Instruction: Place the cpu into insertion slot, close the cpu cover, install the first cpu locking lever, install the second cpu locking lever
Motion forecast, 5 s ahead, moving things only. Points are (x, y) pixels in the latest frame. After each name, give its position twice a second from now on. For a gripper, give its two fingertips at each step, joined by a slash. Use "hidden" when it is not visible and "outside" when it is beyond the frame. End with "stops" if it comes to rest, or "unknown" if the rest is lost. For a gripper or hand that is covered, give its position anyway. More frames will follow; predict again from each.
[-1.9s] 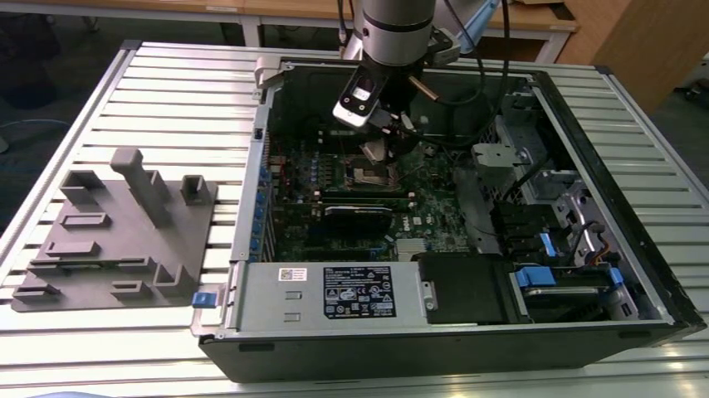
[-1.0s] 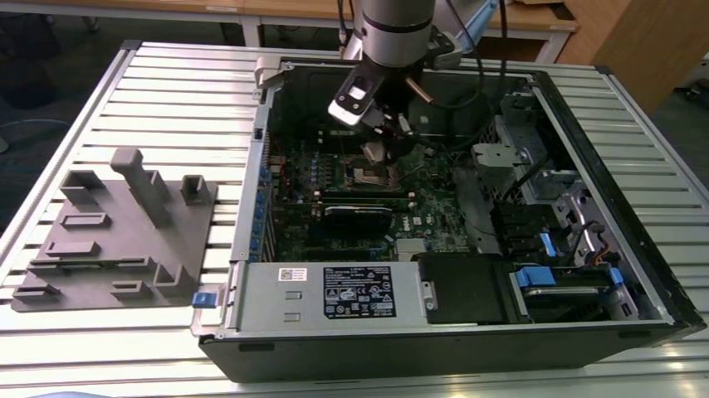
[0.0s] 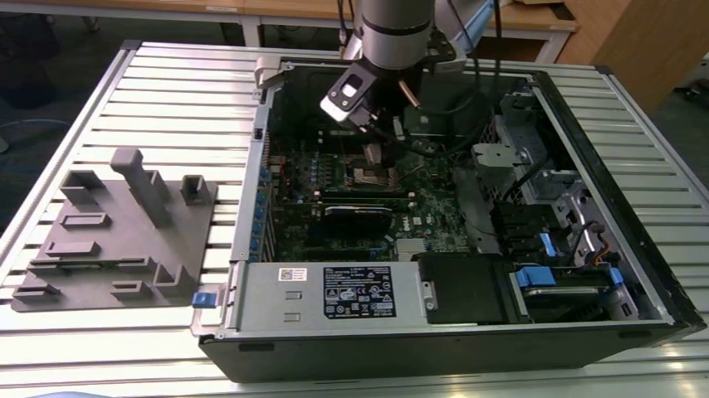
square silver CPU: (378, 153) (378, 153) (378, 153) (377, 156) (375, 159) (374, 161) (373, 163) (372, 164) stops
gripper: (388, 167)/(381, 146) (387, 168)/(383, 147) (386, 169)/(382, 148) (382, 171)/(379, 150) (380, 173)/(377, 152) (377, 175)/(375, 154) (376, 176)/(373, 156) stops

